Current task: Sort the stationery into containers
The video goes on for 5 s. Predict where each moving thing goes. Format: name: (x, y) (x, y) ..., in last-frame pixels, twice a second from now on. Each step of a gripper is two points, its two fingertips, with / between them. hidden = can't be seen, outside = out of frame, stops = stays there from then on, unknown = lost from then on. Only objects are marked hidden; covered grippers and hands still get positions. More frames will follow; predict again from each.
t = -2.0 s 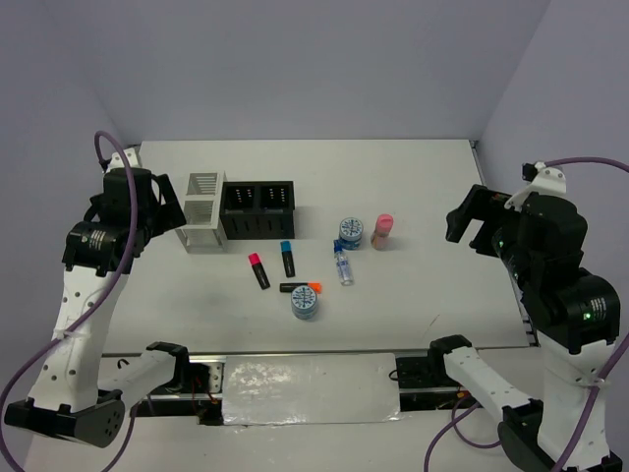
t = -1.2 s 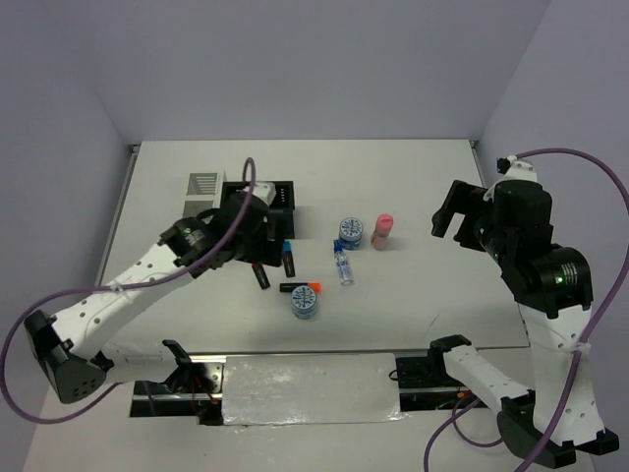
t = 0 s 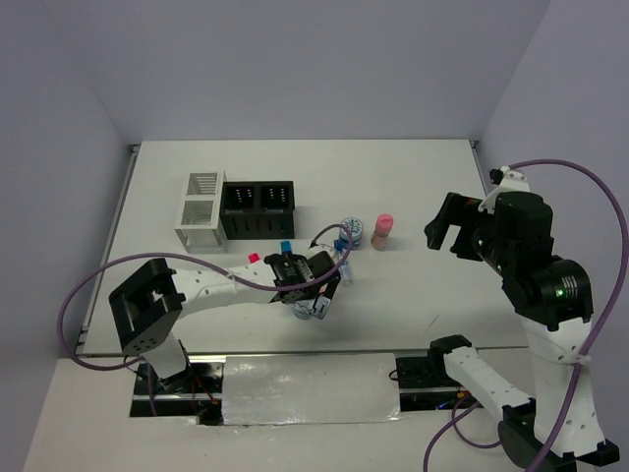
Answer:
blue jar with patterned lid: (305, 302) (305, 302) (305, 304) (305, 304) (309, 299) (303, 231) (269, 183) (272, 185) (271, 192) (272, 197) (276, 204)
robot's left gripper: (289, 297)/(318, 311) (294, 290)/(320, 303) (295, 289)/(321, 303) (293, 291)/(319, 305) (294, 292)/(318, 305) (280, 197)/(308, 201) (259, 175)/(284, 176) (259, 176)/(285, 178) (259, 184)/(284, 187) (260, 190)/(284, 193) (254, 185)/(285, 190)
robot's right gripper: (427, 227)/(467, 234) (425, 227)/(464, 235) (422, 226)/(460, 234) (419, 223)/(458, 231) (418, 223)/(456, 231) (414, 218)/(451, 226) (408, 215)/(444, 223) (407, 216)/(443, 224) (406, 217)/(441, 225) (403, 220)/(438, 227) (402, 222)/(437, 230)

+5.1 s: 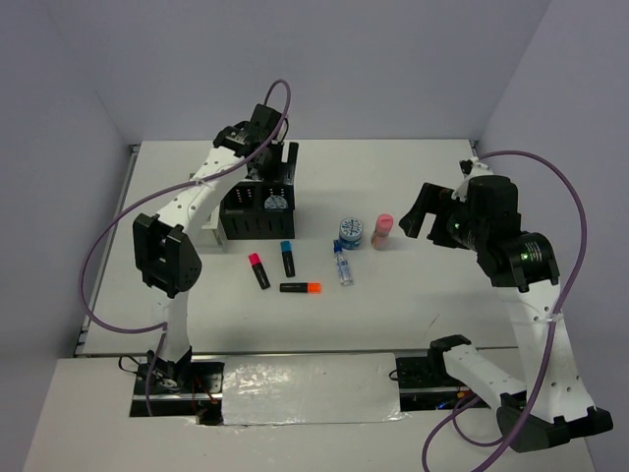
blue jar with patterned lid: (351, 233) (351, 233) (351, 233) (350, 233) (342, 223) (306, 178) (279, 169) (274, 190) stops
robot's left gripper: (256, 179)/(288, 183) (340, 200)/(367, 216) (339, 221)/(365, 236) (337, 223)/(361, 239) (334, 221)/(354, 232) (291, 167)/(315, 171) (264, 171)/(289, 174) (259, 187)/(284, 189) (261, 191)/(287, 194) (250, 178)/(283, 180) (222, 193)/(258, 192)
robot's right gripper: (402, 221)/(437, 229) (416, 213)/(453, 222) (421, 224)/(459, 231) (418, 225)/(456, 231) (414, 223)/(452, 230) (408, 215)/(445, 221) (403, 212)/(438, 218) (402, 216)/(437, 223) (401, 223)/(436, 230) (363, 253)/(396, 252) (342, 267)/(366, 264)

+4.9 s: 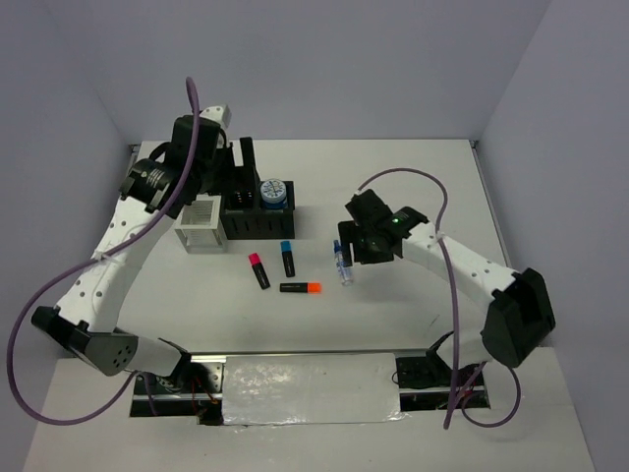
clear bottle with blue cap: (342, 264) (343, 262) (334, 251) (302, 231) (298, 226) (294, 220) (241, 189) (235, 181) (235, 199) (234, 205) hidden
robot's left gripper: (223, 182)/(259, 180) (221, 209)/(257, 208) (259, 204)/(287, 202) (298, 188)/(312, 186) (300, 201)/(310, 200) (301, 201)/(305, 201) (229, 164)/(238, 162) (225, 158)/(234, 156) (228, 185)/(238, 183) (212, 160)/(246, 153) (247, 238)/(280, 240)
robot's right gripper: (347, 264)/(373, 261) (342, 277)/(356, 274) (325, 262)/(335, 259) (301, 255)/(308, 250) (295, 242)/(303, 236) (293, 245)/(311, 230) (344, 240)/(371, 232) (351, 252)/(378, 242) (355, 258)/(382, 247) (343, 277)/(369, 265) (328, 283)/(358, 270)

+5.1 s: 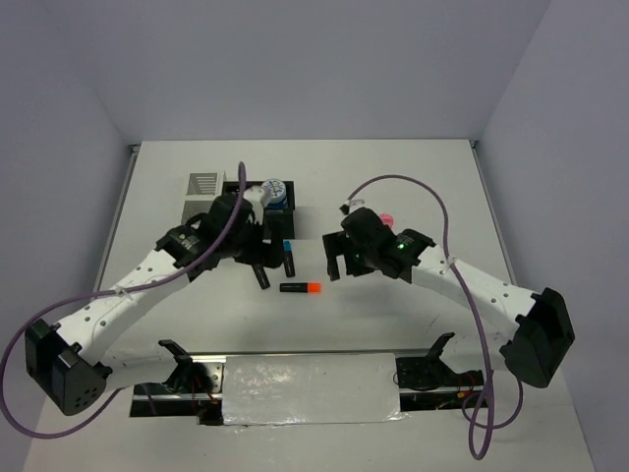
orange-capped black highlighter: (300, 287) (300, 287) (303, 289) (304, 291) (307, 289) (298, 254) (229, 169) hidden hidden hidden (203, 225)
robot's left gripper: (254, 250)/(285, 256) (280, 272)/(301, 292) (295, 282)/(312, 303) (295, 280)/(311, 300) (309, 287)/(315, 296) (302, 242)/(312, 249) (212, 168)/(225, 166) (189, 173)/(200, 170) (188, 194)/(200, 190) (188, 206)/(201, 201) (168, 182)/(201, 167)
robot's right gripper: (330, 271)/(363, 263) (343, 252)/(377, 251) (358, 259)/(391, 259) (362, 261)/(395, 260) (369, 256)/(403, 256) (380, 245)/(413, 247) (373, 244)/(406, 244) (367, 249)/(401, 244) (359, 246)/(393, 240) (355, 246)/(388, 239) (324, 246)/(356, 240)

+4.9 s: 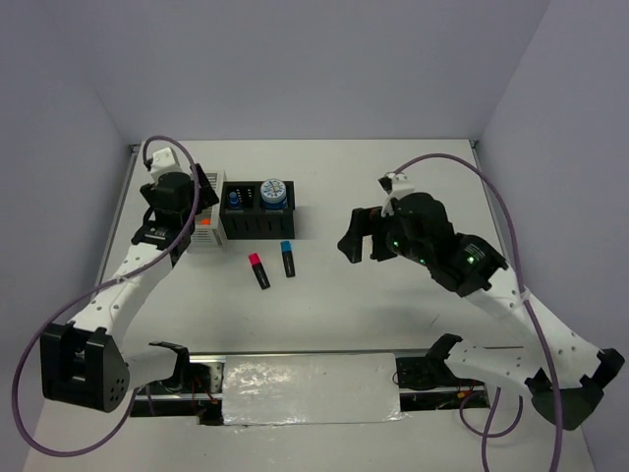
blue-capped black highlighter: (288, 259) (288, 259) (288, 259) (286, 259) (279, 260) (273, 261) (272, 261) (272, 261) (272, 260) (271, 261) hidden
robot's left gripper: (174, 199)/(206, 186) (164, 195)/(198, 178) (165, 219)/(201, 206) (167, 216)/(204, 205) (171, 217)/(208, 206) (178, 221)/(214, 211) (182, 224)/(217, 214) (170, 226)/(206, 215) stops
robot's right gripper: (339, 243)/(372, 236) (289, 266)/(319, 259) (284, 266)/(304, 261) (286, 264)/(298, 261) (283, 267)/(299, 263) (302, 287)/(302, 287) (295, 290)/(313, 285) (270, 266)/(291, 265) (270, 266)/(291, 266) (268, 267)/(288, 268) (282, 276)/(300, 276)

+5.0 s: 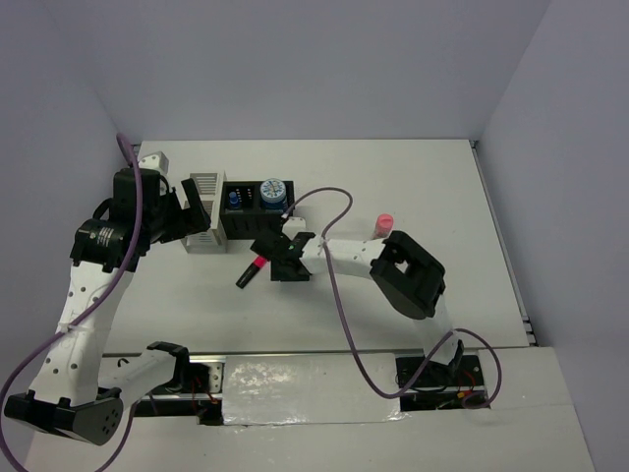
blue-capped black highlighter: hidden (275, 260) (278, 259) (288, 274) (282, 262) (270, 234) (262, 223) (243, 213) (191, 199) (192, 203) hidden
robot's left gripper: (172, 228)/(208, 218) (174, 228)/(210, 219) (173, 229)/(209, 220) (175, 228)/(211, 219) (216, 238)/(243, 225) (247, 232)/(265, 218) (256, 228)/(267, 219) (243, 207)/(248, 205) (176, 184)/(184, 181) (178, 192)/(185, 189) (183, 189)/(190, 187)
robot's right gripper: (282, 276)/(300, 276) (279, 277)/(297, 272) (277, 265)/(286, 262) (281, 280)/(290, 277) (288, 276)/(298, 273) (268, 247)/(278, 244) (260, 243)/(270, 240) (267, 236)/(292, 228) (323, 195)/(323, 195) (317, 214)/(317, 214) (313, 224)/(313, 224)

